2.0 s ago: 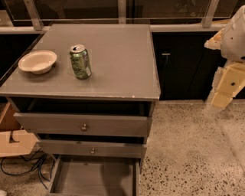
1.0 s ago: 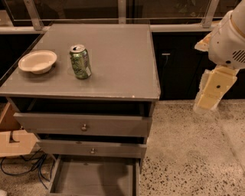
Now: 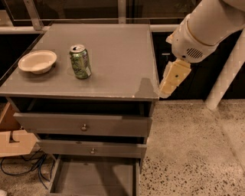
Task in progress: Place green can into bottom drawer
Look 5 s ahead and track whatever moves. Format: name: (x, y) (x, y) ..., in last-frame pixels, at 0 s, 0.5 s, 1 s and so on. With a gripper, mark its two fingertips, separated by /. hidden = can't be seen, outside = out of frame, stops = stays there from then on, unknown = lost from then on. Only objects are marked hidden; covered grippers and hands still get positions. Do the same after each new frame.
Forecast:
robot gripper: (163, 96)/(167, 40) (150, 91)/(157, 38) (138, 87)/(147, 35) (126, 85)/(136, 35) (112, 89)/(124, 42) (104, 88)/(117, 44) (96, 88)/(109, 45) (81, 81)/(93, 45) (83, 81)/(94, 45) (78, 78)/(89, 44) (77, 78)/(89, 44)

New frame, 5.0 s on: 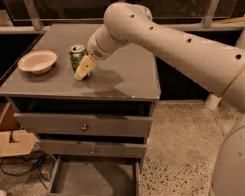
green can: (80, 62) (80, 62) (80, 62) (80, 62) (80, 62) (79, 62) (79, 62) (81, 58) (83, 55) (82, 68) (82, 79)
robot gripper: (77, 78)/(89, 44) (75, 78)/(87, 46) (73, 78)/(85, 47) (70, 75)/(81, 47) (70, 70)/(79, 51) (71, 68)/(78, 52) (72, 66)/(78, 53) (73, 64)/(80, 49) (74, 61)/(83, 45) (72, 75)/(81, 58) (70, 87)/(82, 67)

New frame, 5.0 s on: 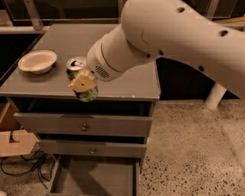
green can: (82, 79) (84, 83) (90, 97) (92, 111) (91, 120) (91, 135) (91, 142) (92, 143) (92, 141) (93, 139) (94, 137)
robot gripper: (70, 87)/(82, 67) (72, 91)/(84, 72) (78, 103)/(89, 87) (80, 116)/(92, 102) (79, 125)/(91, 111) (80, 139)/(91, 127) (80, 145)/(92, 134) (81, 145)/(94, 134) (81, 143)/(98, 131) (82, 140)/(101, 127) (83, 137)/(103, 126)

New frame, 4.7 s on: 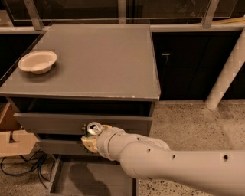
green can: (93, 138) (94, 136) (96, 135) (96, 137) (95, 148) (95, 156) (94, 161) (94, 167) (94, 170) (95, 171) (95, 172)
robot gripper: (82, 139)/(102, 126) (84, 137)/(104, 125) (85, 134)/(105, 125) (86, 136)/(106, 128) (85, 147)/(105, 140) (85, 154)/(105, 148) (84, 159)/(104, 154) (83, 165)/(103, 161) (85, 168)/(103, 165) (86, 169)/(104, 166) (87, 170)/(104, 166)

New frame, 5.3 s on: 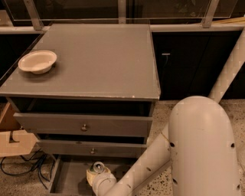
green can: (96, 173) (91, 174) (88, 175) (88, 176) (91, 176) (93, 176) (95, 175) (97, 175) (97, 175) (100, 176) (100, 176)
robot gripper: (87, 171)/(105, 167) (84, 172)/(101, 168) (81, 173)/(98, 168) (80, 174)/(98, 169) (83, 174)/(100, 171) (86, 173)/(102, 171) (87, 172)/(104, 171) (88, 171)/(105, 170) (89, 171)/(105, 171) (92, 171)/(108, 172) (92, 172)/(108, 173)

